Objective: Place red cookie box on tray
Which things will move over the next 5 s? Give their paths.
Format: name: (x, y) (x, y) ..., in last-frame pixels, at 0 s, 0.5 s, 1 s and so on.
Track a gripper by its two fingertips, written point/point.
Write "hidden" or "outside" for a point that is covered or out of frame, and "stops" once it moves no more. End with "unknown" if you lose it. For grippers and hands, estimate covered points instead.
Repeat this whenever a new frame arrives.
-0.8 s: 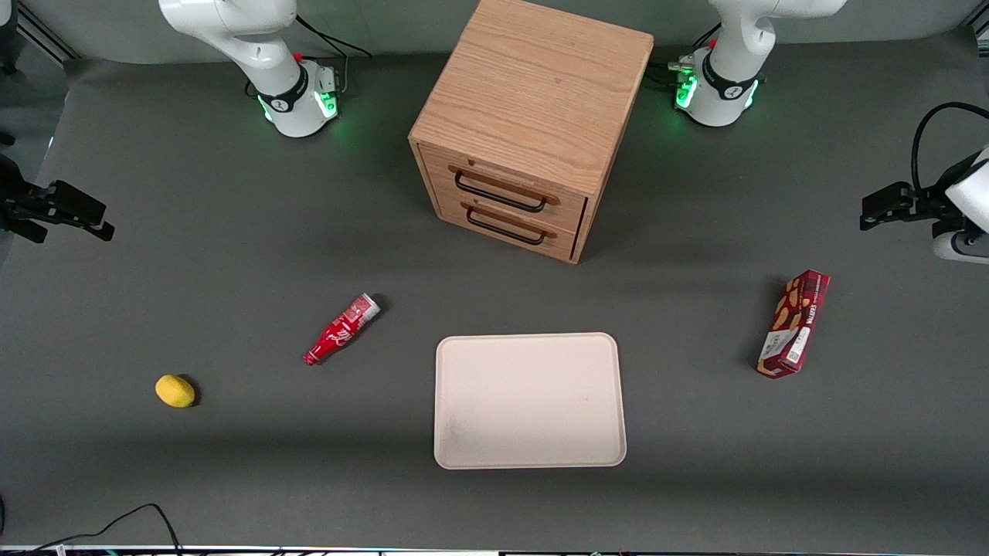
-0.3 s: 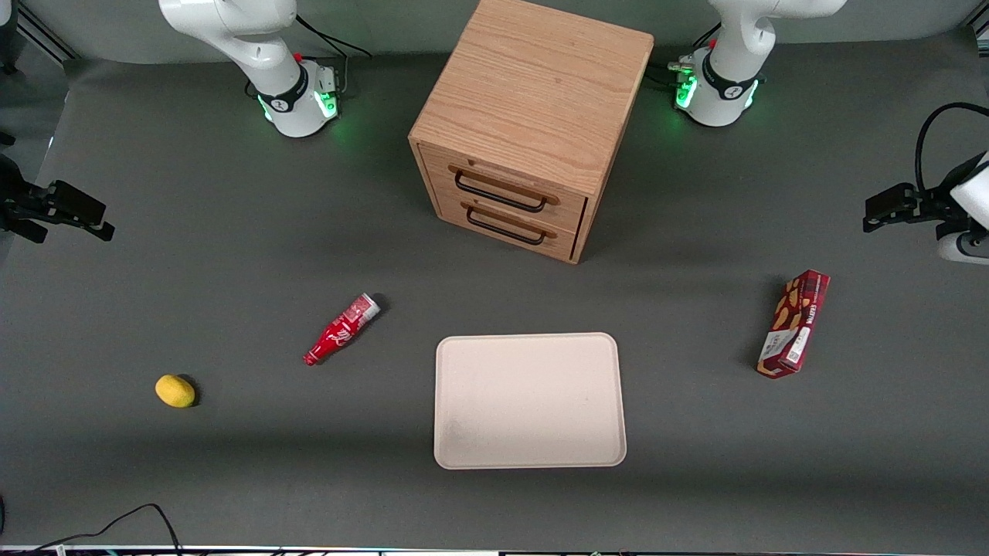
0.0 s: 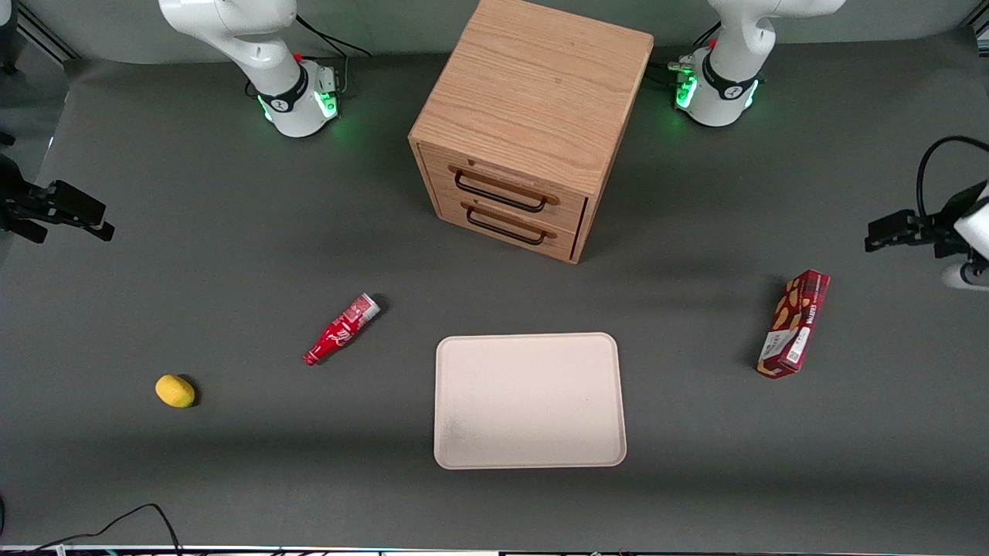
red cookie box: (793, 323) (793, 323) (793, 323) (793, 323) (793, 323) (795, 325) (819, 329) (870, 296) (748, 335) (641, 374) (601, 393)
gripper: (868, 246)/(932, 252) (845, 303)/(899, 317) (805, 321)/(851, 338) (776, 320)/(819, 338) (780, 323)/(811, 337) (792, 330)/(795, 332) (818, 336)/(821, 338) (873, 304)/(878, 305) (765, 336)/(769, 337) (632, 386)/(635, 386) (595, 399)/(598, 399)

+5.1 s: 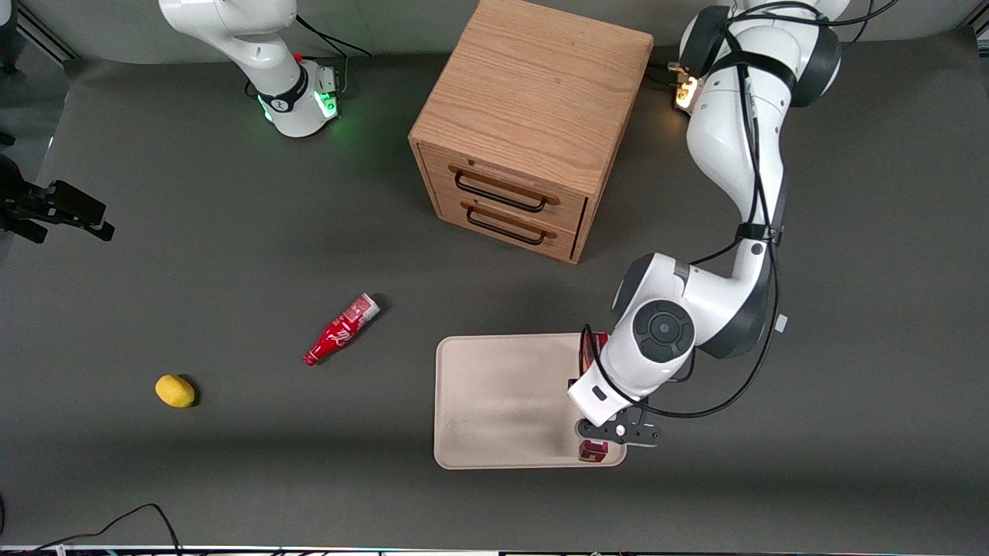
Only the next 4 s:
gripper: (594, 403)/(597, 403) (602, 408)/(605, 409) (587, 408)/(615, 411) (582, 403)/(628, 409) (636, 378)/(692, 386) (735, 333)/(796, 346) (793, 287)/(856, 298) (829, 274)/(893, 282) (863, 224)/(931, 230)

